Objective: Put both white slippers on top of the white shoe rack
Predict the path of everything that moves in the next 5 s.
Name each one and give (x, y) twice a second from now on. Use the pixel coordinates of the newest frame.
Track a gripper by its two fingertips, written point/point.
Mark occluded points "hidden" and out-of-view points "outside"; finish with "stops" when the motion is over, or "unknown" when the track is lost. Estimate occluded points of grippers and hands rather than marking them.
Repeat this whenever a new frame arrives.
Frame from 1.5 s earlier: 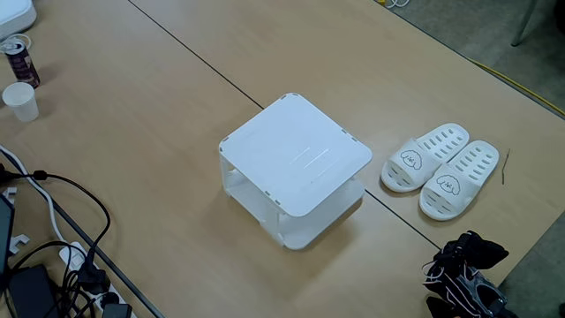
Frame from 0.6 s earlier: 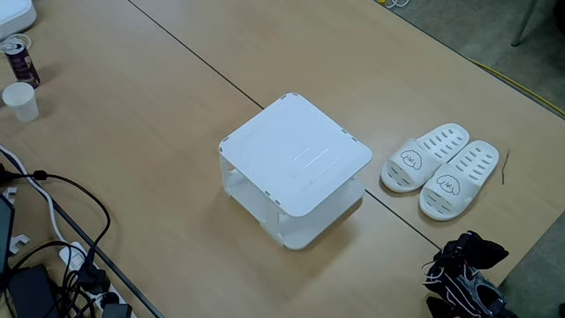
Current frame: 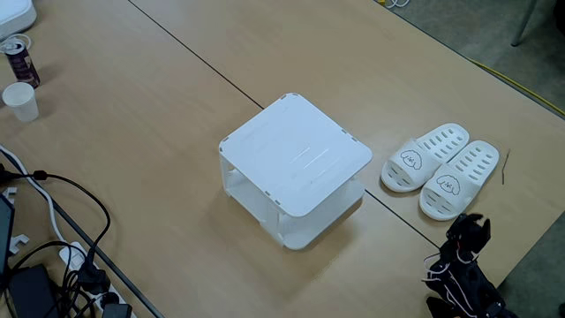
white slipper with dog drawing: (425, 157) (425, 157) (425, 157) (425, 157) (425, 157) (425, 157) (425, 157) (430, 155) (435, 153) stops
white slipper with dog drawing: (459, 180) (459, 180) (459, 180) (459, 180) (459, 180) (459, 180) (459, 180) (462, 180) (468, 182) stops
gripper: (485, 214)/(484, 213) (455, 165)/(455, 165) (423, 117)/(422, 118) (403, 135)/(401, 140) (396, 158)/(394, 166) (391, 159)/(389, 167) (395, 157)/(393, 164) (422, 156)/(419, 163) (441, 158)/(438, 165) (427, 153)/(423, 160) (428, 150)/(425, 157)

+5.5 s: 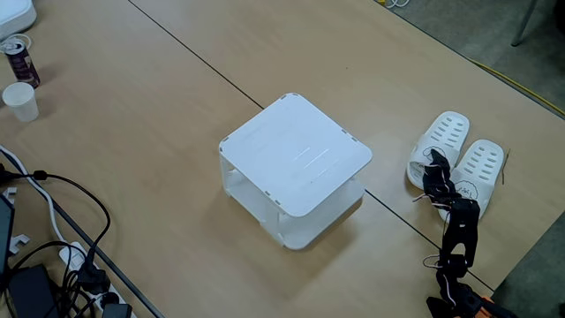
white slipper with dog drawing: (438, 150) (439, 150) (441, 148) (421, 134) (367, 101) (328, 108) (298, 140) (275, 165) stops
gripper: (434, 151)/(430, 157) (434, 151)/(431, 157) (441, 151)/(438, 156) (439, 131)/(439, 132) (391, 90)/(391, 91) (314, 127)/(313, 128) (293, 157)/(293, 158) (292, 167)/(292, 168) (293, 167)/(292, 180) (308, 168)/(307, 180) (366, 139)/(361, 150)

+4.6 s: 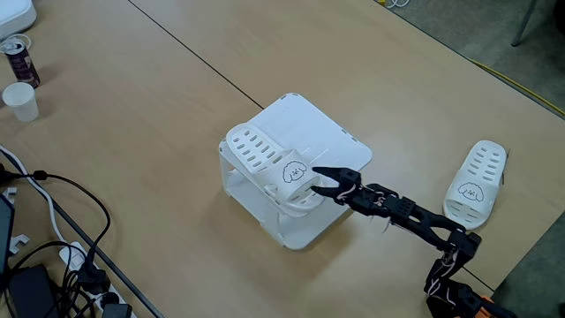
white slipper with dog drawing: (475, 185) (475, 185) (475, 185) (475, 184) (476, 183) (477, 182) (478, 181) (478, 180) (480, 177) (469, 150) (440, 114)
gripper: (313, 169)/(312, 181) (392, 132)/(386, 143) (452, 163)/(445, 174) (468, 184)/(460, 194) (474, 188)/(466, 198) (471, 195)/(463, 206) (474, 189)/(466, 200) (475, 180)/(467, 191) (485, 184)/(482, 187) (477, 156)/(477, 157) (448, 114)/(448, 115)

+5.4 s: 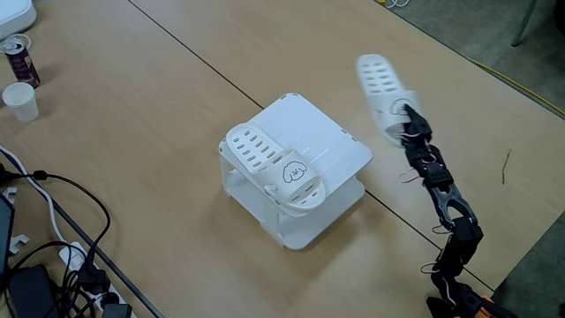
white slipper with dog drawing: (390, 101) (339, 107) (321, 120) (313, 128) (308, 133) (308, 139) stops
gripper: (406, 106)/(406, 107) (364, 114)/(363, 115) (344, 125)/(344, 127) (340, 129)/(339, 130) (336, 132)/(335, 133) (334, 132)/(331, 140) (339, 136)/(336, 144) (350, 142)/(347, 150) (369, 157)/(368, 159) (368, 172)/(368, 173) (365, 173)/(365, 174)

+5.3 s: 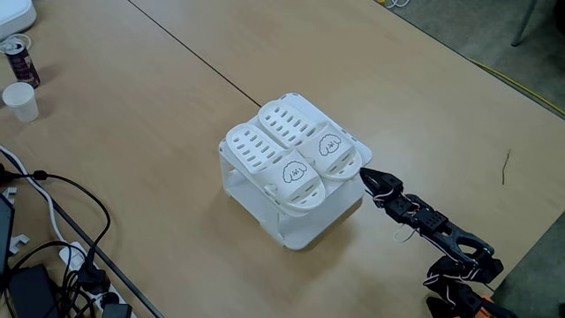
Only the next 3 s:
gripper: (361, 168)/(361, 169) (356, 171)/(356, 171) (366, 171)/(366, 171) (385, 185)/(384, 185) (416, 183)/(415, 183) (501, 241)/(500, 240) (505, 247)/(505, 246)

